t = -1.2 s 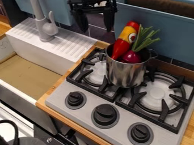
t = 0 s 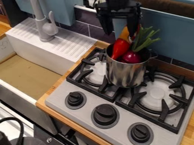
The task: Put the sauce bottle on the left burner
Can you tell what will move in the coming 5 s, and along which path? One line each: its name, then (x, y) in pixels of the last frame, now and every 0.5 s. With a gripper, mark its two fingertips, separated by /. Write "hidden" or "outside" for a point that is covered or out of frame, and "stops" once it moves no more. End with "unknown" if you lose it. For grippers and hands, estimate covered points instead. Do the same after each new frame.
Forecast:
red and yellow sauce bottle: (125, 41) (124, 40) (119, 45) (118, 42) (117, 40) (111, 29) (96, 19) (77, 26) (76, 41) (82, 54) (93, 59)
black robot gripper: (108, 35)/(132, 37) (109, 37)/(132, 40) (109, 41)/(128, 45) (109, 37)/(128, 40) (110, 34)/(127, 36) (102, 22)/(121, 23) (88, 12)/(106, 13) (71, 20)/(87, 21) (70, 37)/(86, 36) (75, 51)/(91, 49) (86, 56)/(102, 54)

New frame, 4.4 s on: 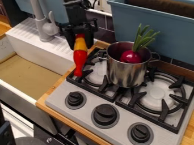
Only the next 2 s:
red and yellow sauce bottle: (80, 54) (91, 58) (98, 63) (99, 67) (99, 69)
black robot gripper: (73, 50)/(89, 48) (84, 55)/(100, 53) (88, 56)/(105, 54) (83, 51)/(103, 49) (80, 48)/(102, 47)

